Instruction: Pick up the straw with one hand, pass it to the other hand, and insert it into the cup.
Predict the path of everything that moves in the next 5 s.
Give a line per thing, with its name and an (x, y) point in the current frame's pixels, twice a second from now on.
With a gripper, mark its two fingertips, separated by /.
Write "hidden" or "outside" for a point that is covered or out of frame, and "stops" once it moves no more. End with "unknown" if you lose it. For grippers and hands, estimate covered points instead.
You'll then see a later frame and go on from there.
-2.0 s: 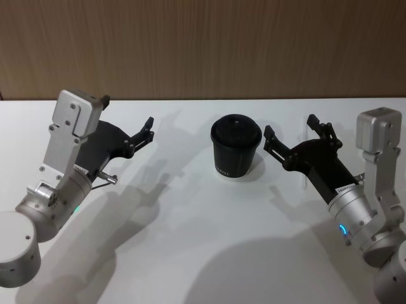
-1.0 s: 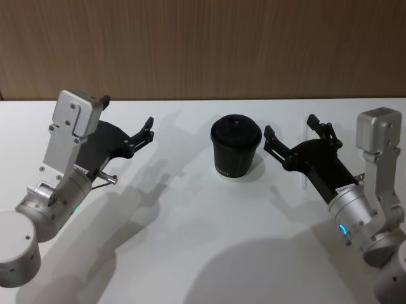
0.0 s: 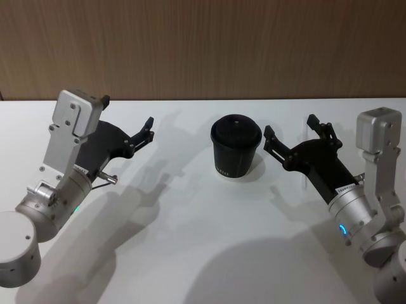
right gripper: (268, 128)/(311, 117) (268, 128)/(311, 117) (268, 128)/(311, 117) (270, 129)/(314, 118) (278, 140)/(324, 130) (283, 150)/(327, 142) (285, 156)/(328, 151) (287, 162)/(329, 160) (288, 165)/(330, 161) stops

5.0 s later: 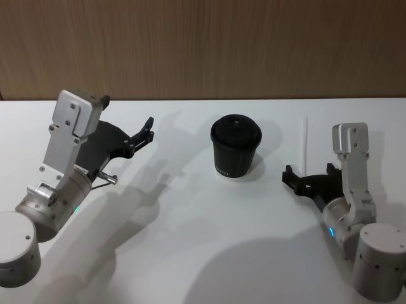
white straw: (304, 153) (304, 153) (304, 153) (304, 153) (301, 152) (302, 145) (308, 119) (304, 91) (278, 66) (243, 55) (226, 51)
right gripper: (289, 167)/(330, 165) (288, 168)/(329, 165) (290, 169)/(327, 167) (298, 169)/(318, 168) (307, 170)/(312, 169) (309, 165)/(314, 165) (318, 143)/(324, 142) (321, 118)/(326, 116) (303, 98)/(308, 94) (274, 87)/(279, 82) (260, 83)/(264, 78)

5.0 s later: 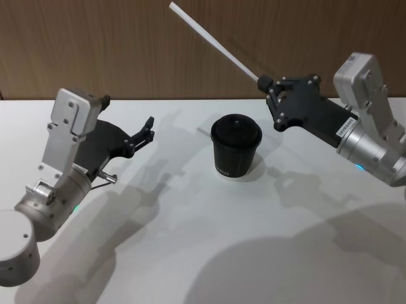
left gripper: (107, 98)/(152, 118) (114, 99)/(156, 115) (128, 92)/(166, 101) (148, 65)/(180, 67) (169, 35)/(197, 27) (180, 35)/(207, 23) (196, 32)/(223, 20) (198, 36)/(228, 20) (197, 41)/(230, 22) (200, 41)/(227, 25) (211, 35)/(220, 29)

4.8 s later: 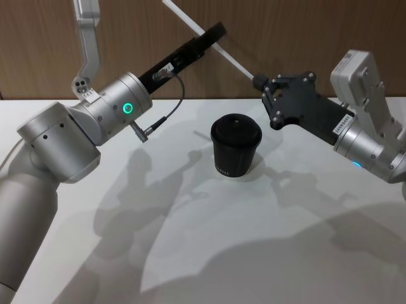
white straw: (219, 49) (219, 48) (217, 49) (220, 50) (224, 50) (228, 49) (230, 49) (229, 52) (229, 55) (230, 57) (231, 60)
left gripper: (209, 37)/(223, 28) (214, 34)/(217, 32) (214, 34)/(217, 32) (218, 33)/(221, 33) (223, 30)/(226, 32) (229, 27)/(232, 30) (234, 33)/(237, 36) (234, 38)/(237, 41) (234, 43)/(237, 46) (235, 47)/(238, 50) (237, 49)/(239, 53)
right gripper: (255, 81)/(259, 76) (255, 81)/(259, 76) (247, 85)/(259, 70) (240, 94)/(266, 63) (237, 98)/(270, 60) stops

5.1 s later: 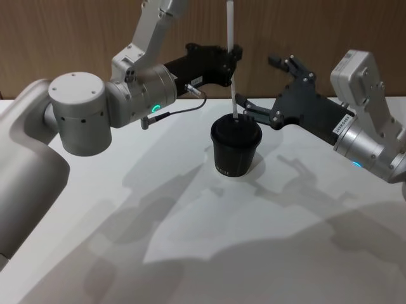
white straw: (232, 60) (232, 65) (232, 76) (228, 111) stops
left gripper: (237, 49)/(240, 53) (238, 54)/(241, 57) (238, 57)/(244, 62) (231, 53)/(255, 67) (217, 53)/(251, 72) (196, 52)/(233, 70) (190, 48)/(228, 67) (193, 51)/(230, 70) (197, 52)/(233, 74) (197, 47)/(234, 70) (195, 42)/(232, 64)
right gripper: (237, 98)/(270, 60) (237, 98)/(270, 60) (237, 98)/(270, 60) (237, 98)/(270, 60) (237, 98)/(270, 60) (237, 98)/(270, 59) (241, 81)/(277, 47) (248, 51)/(289, 25) (259, 19)/(301, 10) (257, 16)/(297, 18) (258, 24)/(296, 27)

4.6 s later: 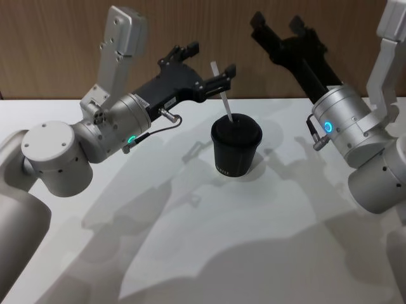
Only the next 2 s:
left gripper: (197, 46)/(233, 68) (195, 40)/(232, 63) (192, 35)/(231, 57) (192, 32)/(230, 55) (192, 31)/(230, 55)
right gripper: (256, 16)/(295, 20) (258, 26)/(296, 29) (259, 35)/(298, 37) (260, 39)/(298, 41) (261, 40)/(299, 41)

